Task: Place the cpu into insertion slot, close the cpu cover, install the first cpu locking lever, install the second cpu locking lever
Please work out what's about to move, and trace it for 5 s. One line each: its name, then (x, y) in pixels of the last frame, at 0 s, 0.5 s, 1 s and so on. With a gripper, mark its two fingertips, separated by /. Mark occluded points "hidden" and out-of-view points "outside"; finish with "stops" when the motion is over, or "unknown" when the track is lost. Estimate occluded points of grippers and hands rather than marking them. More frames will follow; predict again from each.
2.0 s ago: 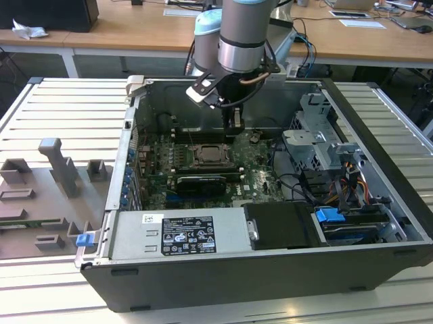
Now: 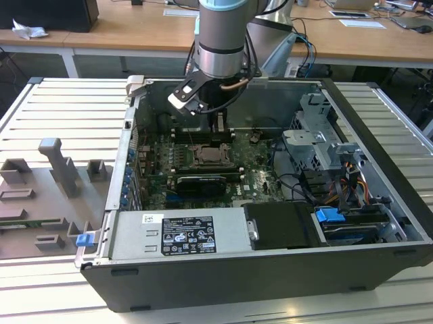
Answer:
gripper: (215, 148)/(215, 148) (213, 148)/(213, 148) (213, 146)/(213, 146) (213, 144)/(213, 143) (213, 138)/(213, 138) (214, 134)/(214, 134) stops

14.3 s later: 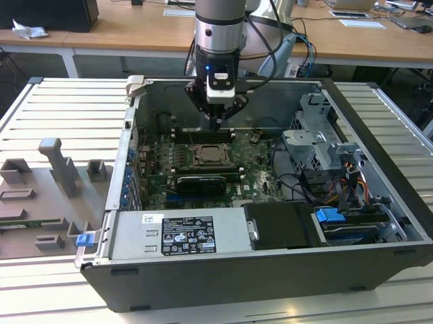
gripper: (215, 132)/(215, 131) (215, 131)/(215, 131) (215, 131)/(215, 131) (215, 131)/(215, 131) (215, 131)/(214, 131) (215, 131)/(214, 131) (212, 131)/(212, 131) (207, 132)/(207, 132) (203, 132)/(202, 132) (199, 132)/(199, 132) (197, 132)/(196, 132)

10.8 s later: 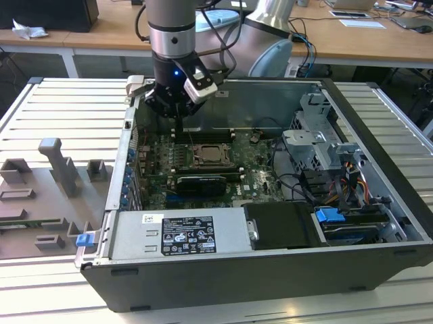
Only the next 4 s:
thin metal cpu locking lever: (191, 137) (191, 137) (191, 137) (192, 137) (192, 137) (193, 136) (200, 137) (205, 138) (207, 138)
gripper: (180, 131)/(179, 131) (180, 131)/(180, 131) (181, 131)/(181, 131) (182, 131)/(182, 131) (184, 131)/(184, 131) (187, 131)/(187, 131) (193, 131)/(193, 131) (201, 131)/(201, 131) (202, 130)/(202, 130)

